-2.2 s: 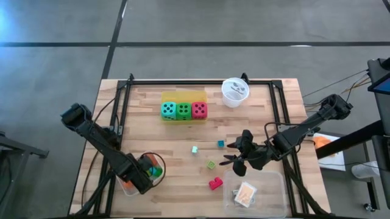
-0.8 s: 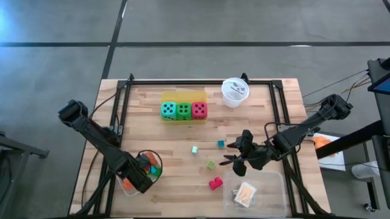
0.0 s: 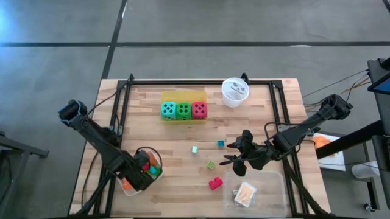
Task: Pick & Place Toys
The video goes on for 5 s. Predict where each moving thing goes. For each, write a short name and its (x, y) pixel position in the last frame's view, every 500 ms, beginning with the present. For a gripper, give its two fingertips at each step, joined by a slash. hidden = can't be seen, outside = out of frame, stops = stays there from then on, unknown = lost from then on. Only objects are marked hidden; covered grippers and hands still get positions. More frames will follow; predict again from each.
robot's left gripper: (136, 168)/(145, 178) (135, 169)/(145, 177) (138, 171)/(147, 180) (148, 167)/(152, 180) (133, 169)/(140, 181) (131, 169)/(139, 179) (131, 168)/(141, 177) (141, 170)/(147, 182) (150, 172)/(152, 186) (152, 170)/(153, 184) (149, 166)/(152, 180)
robot's right gripper: (224, 156)/(227, 147) (224, 156)/(227, 147) (219, 159)/(221, 150) (186, 171)/(187, 161) (174, 180)/(174, 169) (182, 182)/(181, 171) (182, 182)/(181, 171) (176, 183)/(175, 172) (157, 179)/(157, 168) (156, 167)/(157, 162) (155, 164)/(155, 164)

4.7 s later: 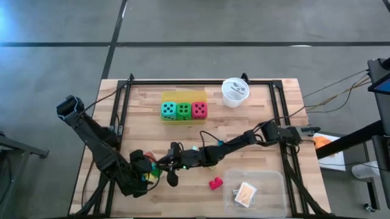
robot's left gripper: (151, 168)/(153, 183) (149, 166)/(154, 178) (161, 155)/(169, 165) (169, 152)/(177, 160) (161, 146)/(169, 156) (152, 141)/(159, 152) (143, 136)/(151, 148) stops
robot's right gripper: (155, 165)/(156, 162) (161, 165)/(161, 165) (203, 154)/(203, 154) (225, 148)/(225, 148) (217, 142)/(217, 142) (196, 148)/(198, 140) (194, 150)/(196, 140) (193, 152)/(196, 143) (192, 154)/(194, 144) stops

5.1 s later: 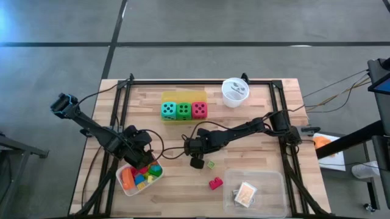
mint green letter block: hidden hidden hidden (190, 152) (189, 163) (188, 171) (187, 174) (186, 177) (186, 178) (184, 178) (179, 171)
robot's left gripper: (146, 138)/(153, 150) (149, 139)/(156, 151) (157, 133)/(166, 144) (168, 136)/(175, 147) (182, 153)/(183, 167) (190, 168)/(183, 183) (194, 175)/(184, 190) (192, 178)/(188, 185) (191, 180)/(188, 185) (191, 181)/(189, 185) (179, 169)/(179, 172)
robot's right gripper: (194, 152)/(195, 147) (194, 152)/(195, 148) (191, 157)/(192, 152) (188, 155)/(189, 149) (192, 165)/(192, 158) (189, 175)/(189, 168) (188, 179)/(188, 171) (188, 181)/(188, 174) (189, 184)/(188, 173) (189, 183)/(188, 166) (194, 177)/(195, 162)

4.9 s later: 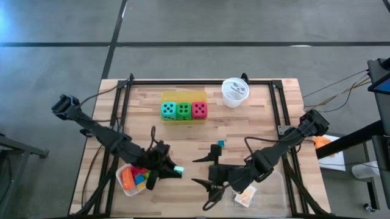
robot's left gripper: (183, 173)/(182, 176) (150, 153)/(152, 155) (136, 172)/(138, 175) (133, 174)/(135, 176) (133, 172)/(135, 175) (133, 172)/(135, 175) (132, 170)/(136, 176) (131, 168)/(138, 178) (129, 167)/(136, 177) (132, 159)/(139, 170) (132, 159)/(139, 169)
robot's right gripper: (192, 178)/(193, 162) (201, 173)/(205, 159) (202, 173)/(205, 159) (202, 173)/(206, 159) (203, 172)/(207, 159) (203, 172)/(207, 159) (203, 172)/(207, 159) (203, 172)/(207, 159) (201, 162)/(207, 150) (210, 138)/(219, 133) (215, 143)/(224, 138)

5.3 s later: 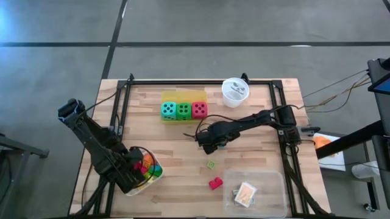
teal cube block: (221, 144) hidden hidden hidden (183, 158) (183, 159) (183, 161) (183, 166) stops
robot's left gripper: (132, 159)/(139, 169) (134, 160)/(140, 171) (141, 162)/(146, 174) (166, 164)/(167, 179) (175, 154)/(178, 169) (180, 153)/(183, 168) (185, 154)/(187, 170) (188, 163)/(189, 173) (188, 164)/(189, 171) stops
robot's right gripper: (216, 144)/(226, 139) (218, 145)/(223, 142) (217, 144)/(221, 141) (204, 150)/(207, 147) (183, 161)/(185, 157) (180, 162)/(181, 156) (180, 164)/(181, 159) (180, 168)/(180, 162) (180, 168)/(180, 161) stops

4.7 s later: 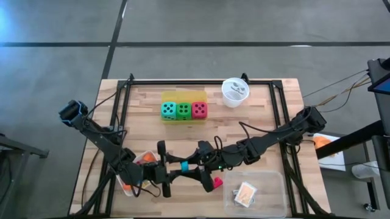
teal cube block: (185, 166) (183, 164) (175, 167) (162, 163) (139, 165) (140, 167) stops
robot's left gripper: (188, 163)/(189, 171) (186, 161)/(187, 169) (178, 163)/(179, 171) (165, 160)/(166, 167) (137, 164)/(140, 169) (140, 171)/(143, 176) (138, 169)/(141, 174) (138, 169)/(141, 173) (138, 169)/(141, 173) (137, 165)/(144, 175) (137, 169)/(145, 180)
robot's right gripper: (179, 169)/(180, 159) (180, 169)/(180, 159) (180, 169)/(180, 159) (188, 169)/(190, 160) (200, 170)/(203, 161) (202, 171)/(205, 162) (201, 171)/(204, 162) (201, 171)/(204, 162) (201, 171)/(204, 162) (201, 171)/(204, 162) (202, 168)/(207, 160)

